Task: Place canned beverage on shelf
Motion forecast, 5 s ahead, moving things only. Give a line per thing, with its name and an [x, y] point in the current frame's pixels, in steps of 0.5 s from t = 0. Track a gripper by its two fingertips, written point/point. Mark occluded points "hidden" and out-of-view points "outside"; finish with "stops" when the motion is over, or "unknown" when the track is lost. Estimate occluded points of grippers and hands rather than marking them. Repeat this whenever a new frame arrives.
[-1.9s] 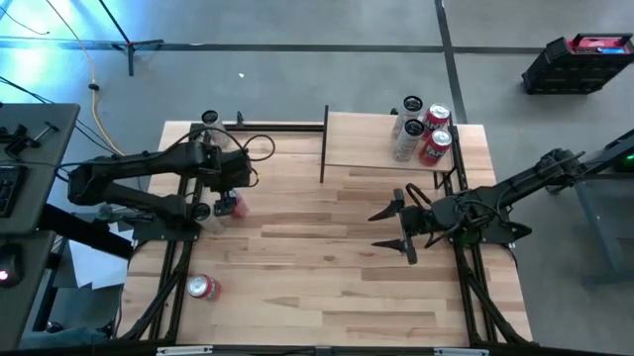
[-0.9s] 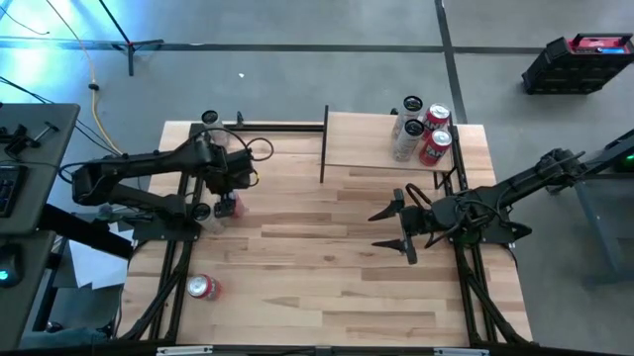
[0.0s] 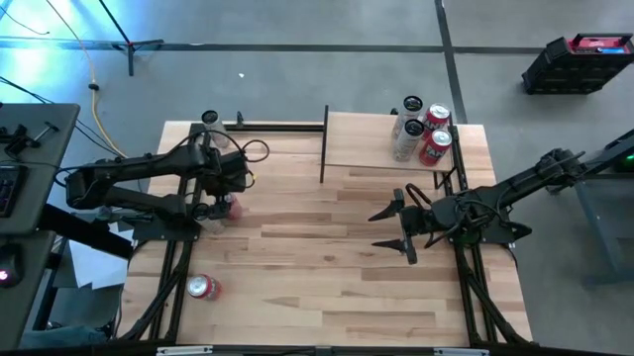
red soda can: [231, 206] [234, 203] [236, 201] [238, 199] [239, 199] [239, 199] [239, 200] [239, 201] [248, 193] [269, 170] [296, 148]
robot's left gripper: [226, 190]/[226, 209] [227, 184]/[226, 204] [229, 181]/[230, 201] [233, 183]/[236, 202] [232, 181]/[236, 202] [230, 181]/[233, 202] [230, 186]/[232, 206] [235, 186]/[236, 206] [238, 185]/[241, 202] [251, 162]/[260, 177] [282, 135]/[295, 144]

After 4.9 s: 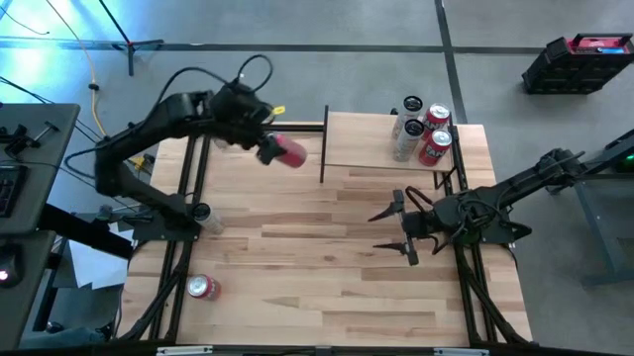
red soda can: [286, 151] [333, 134] [352, 120] [346, 128] [347, 130] [352, 133] [353, 136] [351, 141] [349, 151] [348, 161] [350, 164]
robot's left gripper: [273, 139]/[285, 149] [316, 127]/[332, 132] [335, 115]/[351, 116] [326, 123]/[342, 126] [330, 125]/[346, 128] [333, 128]/[349, 131] [334, 129]/[350, 133] [333, 126]/[347, 133] [324, 120]/[338, 131] [271, 94]/[283, 112] [261, 109]/[272, 129]
robot's right gripper: [372, 246]/[367, 223] [382, 241]/[382, 221] [388, 258]/[390, 239] [376, 209]/[386, 188] [360, 166]/[375, 138] [339, 148]/[353, 123] [340, 141]/[352, 123] [340, 148]/[354, 130] [344, 144]/[359, 127] [341, 157]/[359, 145] [339, 168]/[359, 162]

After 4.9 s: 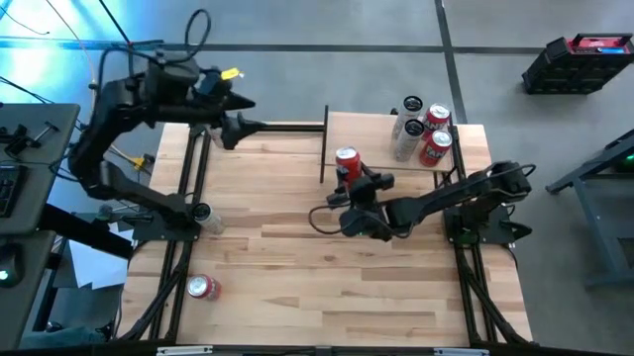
red soda can: [349, 166] [355, 156] [359, 148] [359, 144] [360, 141] [359, 142] [358, 142] [357, 141] stops
robot's left gripper: [257, 106]/[269, 126] [266, 115]/[270, 139] [276, 130]/[279, 153] [279, 138]/[282, 162] [281, 143]/[283, 167] stops
robot's right gripper: [338, 168]/[357, 161] [345, 157]/[365, 152] [351, 143]/[372, 141] [348, 143]/[368, 143] stops

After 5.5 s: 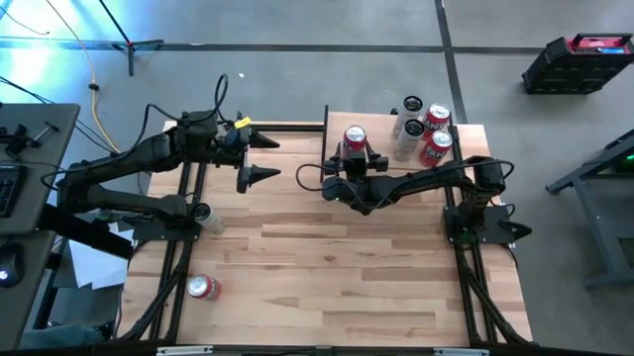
robot's right gripper: [340, 142]/[364, 140] [337, 141]/[364, 138] [331, 139]/[359, 131] [333, 139]/[357, 123] [339, 142]/[354, 118] [348, 145]/[362, 120] [343, 140]/[357, 114] [347, 136]/[360, 110] [357, 136]/[371, 110] stops

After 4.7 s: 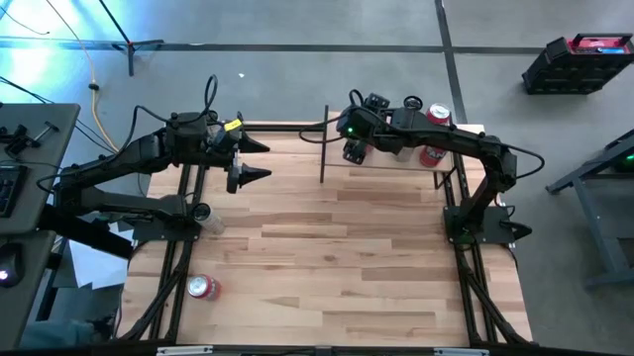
red soda can: [364, 139] hidden hidden hidden hidden hidden hidden hidden [376, 129] stops
robot's left gripper: [269, 150]/[272, 171] [270, 150]/[272, 172] [270, 150]/[272, 172] [270, 150]/[272, 172] [270, 150]/[272, 172] [268, 135]/[275, 157] [270, 143]/[273, 165] stops
robot's right gripper: [349, 137]/[361, 111] [359, 134]/[371, 109] [369, 133]/[380, 107] [365, 130]/[376, 104] [373, 131]/[383, 106] [365, 133]/[376, 106] [364, 133]/[377, 106] [371, 130]/[385, 105] [376, 124]/[390, 99] [384, 120]/[397, 94] [382, 109]/[396, 83]

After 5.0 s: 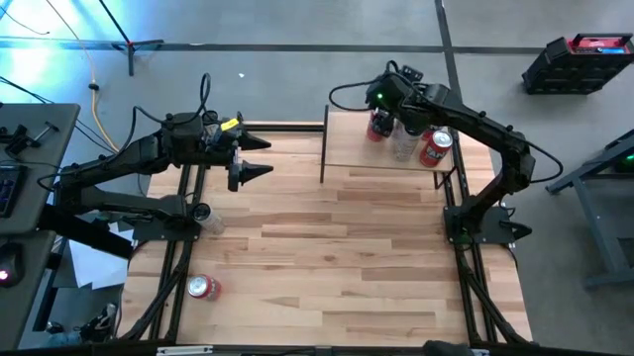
robot's right gripper: [382, 109]/[396, 83] [378, 104]/[393, 80] [372, 110]/[386, 85] [369, 123]/[381, 96] [374, 123]/[387, 98] [370, 121]/[384, 97] [371, 120]/[385, 96] [369, 113]/[385, 90] [369, 111]/[386, 88] [368, 109]/[385, 86] [381, 120]/[394, 95]

